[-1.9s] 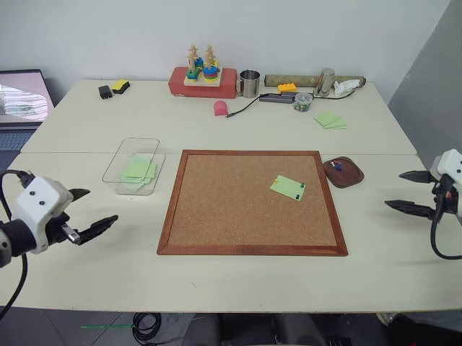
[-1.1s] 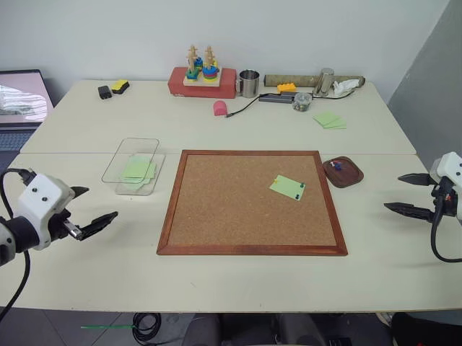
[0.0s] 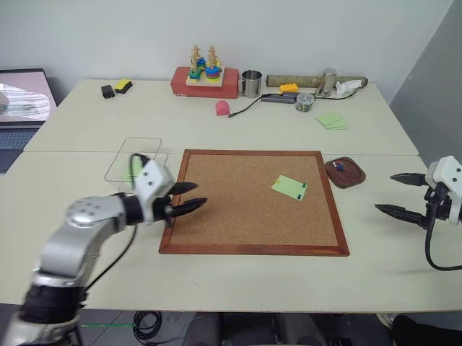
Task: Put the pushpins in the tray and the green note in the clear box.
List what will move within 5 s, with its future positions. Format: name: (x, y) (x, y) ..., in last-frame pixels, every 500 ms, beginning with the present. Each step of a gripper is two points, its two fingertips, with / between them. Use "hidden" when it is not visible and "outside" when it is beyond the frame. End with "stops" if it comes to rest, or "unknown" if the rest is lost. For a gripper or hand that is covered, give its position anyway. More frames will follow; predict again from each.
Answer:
yellow pushpin: (276, 181) (276, 181) (276, 181) (276, 181) (276, 181) (276, 181) (276, 181) hidden hidden hidden (345, 174)
left gripper: (198, 185)/(207, 200) (245, 198)/(246, 200) (253, 196)/(253, 197) stops
right gripper: (390, 177)/(375, 205) (351, 182)/(337, 212) (318, 173)/(306, 203) (296, 167)/(283, 192) (281, 170)/(272, 187) (277, 176)/(272, 186) (276, 178)/(274, 183) (277, 175)/(276, 177) (277, 169)/(276, 171) (331, 164)/(329, 166) (347, 170)/(345, 174)

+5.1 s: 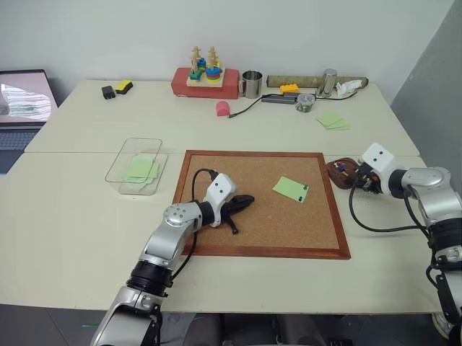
green pushpin: (304, 186) (304, 186) (304, 186) (305, 187) (305, 187) (305, 185) hidden (344, 175) hidden hidden hidden
right gripper: (348, 172)/(345, 176) (339, 167)/(330, 182) (323, 171)/(313, 188) (316, 177)/(309, 188) (308, 183)/(305, 188) (312, 178)/(311, 181) (328, 172)/(326, 174) (343, 173)/(341, 176) (351, 159)/(340, 176) (324, 176)/(312, 198) (304, 188)/(296, 206)

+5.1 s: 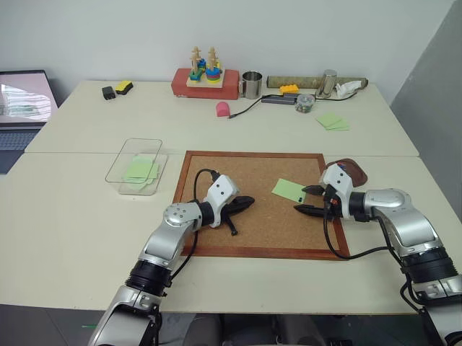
green paper note: (289, 190) (289, 189) (288, 184) (287, 173) (285, 164) (281, 162) (276, 164) (271, 167) (265, 170) (269, 175) (260, 175)
black pushpin: (300, 197) (300, 196) (300, 189) (300, 179) (298, 170) (292, 168) hidden hidden hidden hidden (348, 176)
left gripper: (254, 199)/(255, 200) (254, 199)/(255, 201) (253, 199)/(254, 201) (250, 193)/(254, 197) (259, 172)/(261, 173) (272, 155)/(274, 157) (272, 153)/(274, 156) (268, 158)/(269, 160) (264, 163)/(265, 165) (269, 167)/(271, 169) (261, 167)/(262, 169)
right gripper: (301, 190)/(294, 207) (299, 195)/(297, 200) (298, 188)/(297, 191) (299, 178)/(297, 181) (297, 169)/(295, 172) (291, 167)/(289, 171) (298, 164)/(296, 168) (313, 160)/(311, 163) (328, 155)/(326, 158) (348, 170)/(346, 172) (346, 167)/(342, 174)

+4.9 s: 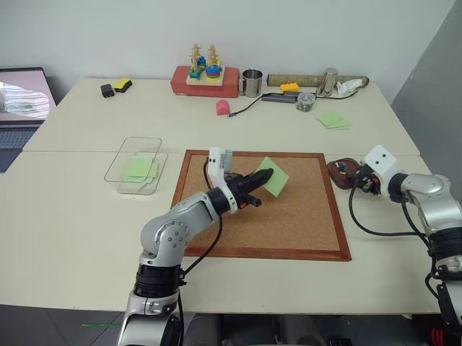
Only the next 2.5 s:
green paper note: (271, 177) (216, 167) (130, 149) (133, 155) (135, 161) (137, 165)
left gripper: (272, 169)/(274, 171) (216, 160)/(217, 162) (131, 143)/(133, 146) (126, 153)/(134, 164) (122, 164)/(136, 183) (118, 172)/(137, 198)
right gripper: (350, 173)/(346, 177) (331, 145)/(323, 162) (260, 153)/(256, 174) (283, 156)/(279, 177) (306, 160)/(302, 180) (325, 162)/(320, 183)

